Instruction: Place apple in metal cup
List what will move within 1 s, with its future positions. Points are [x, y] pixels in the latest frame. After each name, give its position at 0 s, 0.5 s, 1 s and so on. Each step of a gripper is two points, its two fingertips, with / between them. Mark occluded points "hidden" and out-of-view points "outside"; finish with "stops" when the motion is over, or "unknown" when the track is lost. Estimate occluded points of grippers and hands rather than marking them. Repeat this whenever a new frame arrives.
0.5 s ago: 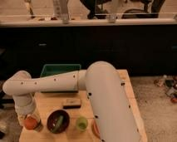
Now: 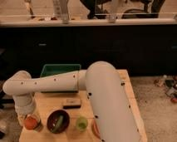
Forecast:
robot's right gripper: [31, 124]/[26, 125] [38, 122]/[19, 127] [41, 121]/[15, 128]

